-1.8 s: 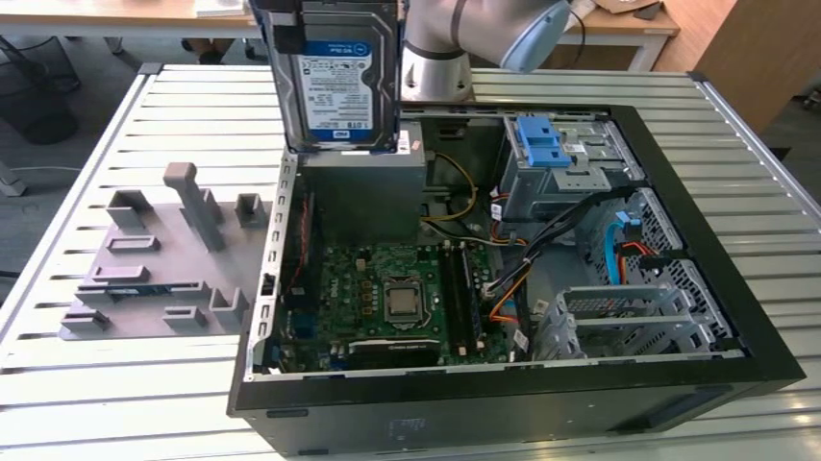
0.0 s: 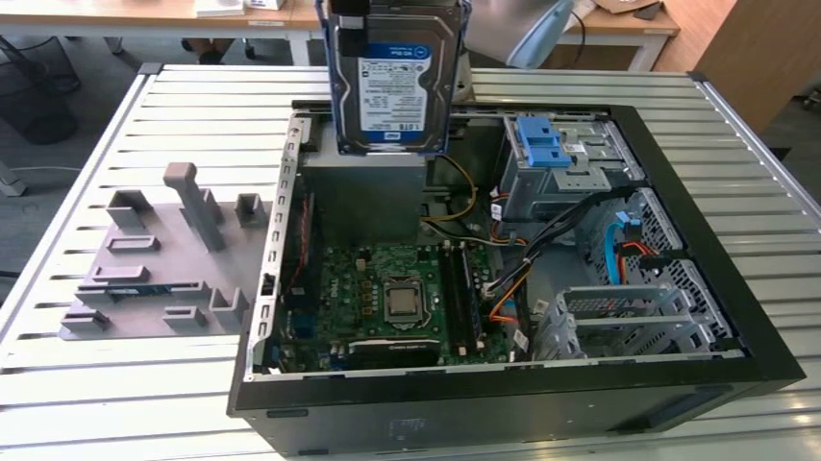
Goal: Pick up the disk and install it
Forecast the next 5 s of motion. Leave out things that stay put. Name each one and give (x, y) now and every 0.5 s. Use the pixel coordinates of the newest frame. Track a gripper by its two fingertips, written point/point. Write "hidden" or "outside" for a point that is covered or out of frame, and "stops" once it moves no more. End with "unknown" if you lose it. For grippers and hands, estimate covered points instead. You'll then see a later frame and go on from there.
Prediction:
hard disk in blue caddy: (394, 81) (409, 81) (422, 84) (431, 88) (441, 91) (450, 95) (458, 99) stops
gripper: (356, 38)/(355, 55) (372, 40)/(372, 56) (388, 41)/(388, 57) (390, 46)/(391, 63) (397, 55)/(398, 73) (419, 58)/(422, 75) (421, 58)/(424, 75) stops

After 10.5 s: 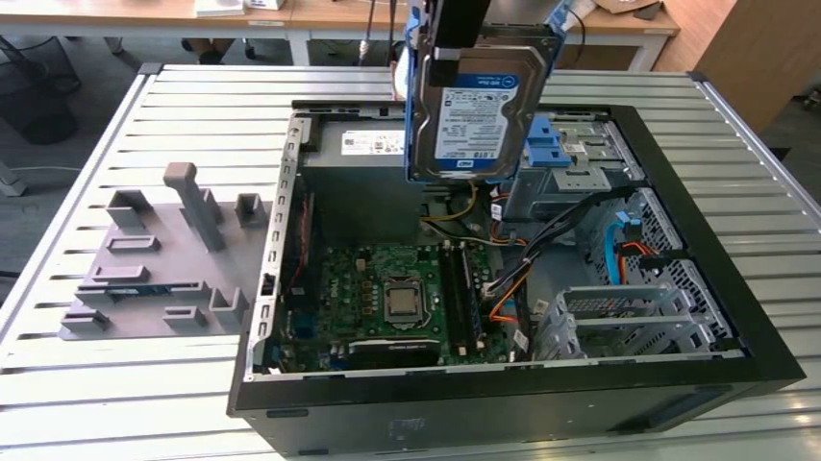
hard disk in blue caddy: (475, 108) (477, 114) (479, 121) (481, 127) (482, 132) (484, 138) (485, 143) (487, 149) (492, 152) (497, 156) (503, 159)
gripper: (438, 65)/(441, 84) (439, 71)/(443, 90) (441, 78)/(444, 98) (442, 84)/(446, 105) (443, 89)/(447, 110) (444, 95)/(448, 116) (446, 102)/(449, 124) (446, 105)/(449, 128) (452, 106)/(456, 128) (463, 106)/(467, 128) (465, 108)/(469, 130)

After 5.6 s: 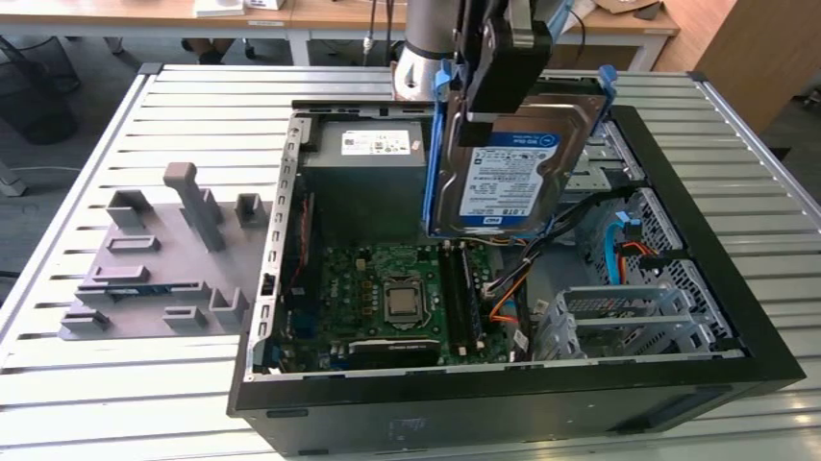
hard disk in blue caddy: (509, 163) (514, 167) (519, 172) (524, 177) (529, 181) (529, 181) (532, 188) (538, 195) (548, 199) (558, 203) (568, 207)
gripper: (467, 118)/(472, 141) (470, 127)/(475, 152) (473, 134)/(478, 159) (481, 136)/(487, 161) (485, 136)/(491, 162) (486, 136)/(491, 162) (487, 141)/(493, 167) (490, 153)/(497, 180) (496, 158)/(503, 186) (511, 160)/(519, 188) (523, 162)/(532, 190)

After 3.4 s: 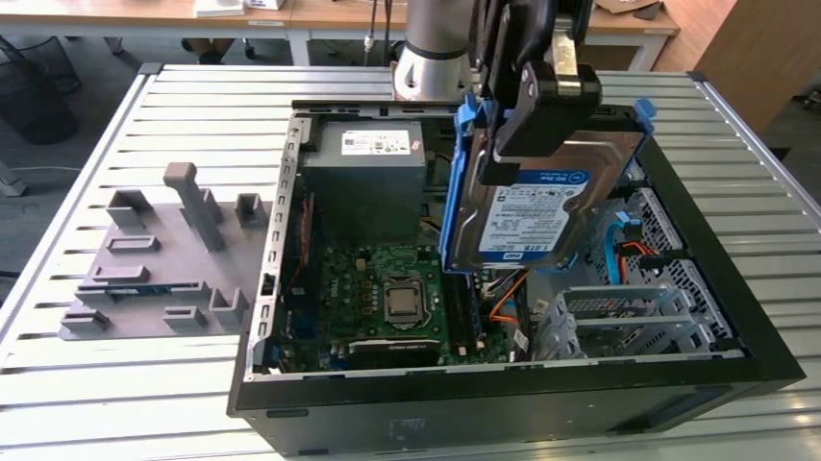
hard disk in blue caddy: (536, 195) (546, 199) (556, 203) (566, 207) (573, 214) (581, 220) (590, 223) (598, 226) (603, 228) (605, 231) (611, 233)
gripper: (490, 151)/(496, 178) (494, 157)/(501, 185) (507, 159)/(515, 187) (522, 161)/(531, 189) (527, 169)/(535, 198) (535, 174)/(545, 203) (547, 178)/(557, 207) (555, 180)/(566, 209) (561, 185)/(572, 215) stops

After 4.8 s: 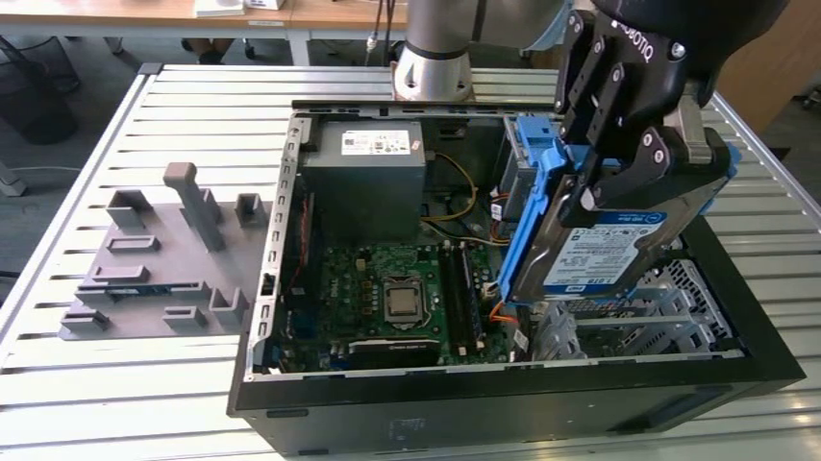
hard disk in blue caddy: (607, 233) (618, 233) (630, 234) (641, 234) (653, 234) (657, 235) (661, 235) (666, 236) (668, 237) stops
gripper: (563, 189)/(574, 219) (572, 190)/(584, 220) (590, 191)/(603, 221) (604, 192)/(618, 221) (614, 192)/(629, 222) (624, 193)/(639, 222) (628, 195)/(643, 224) (629, 195)/(644, 224) (634, 196)/(649, 225) stops

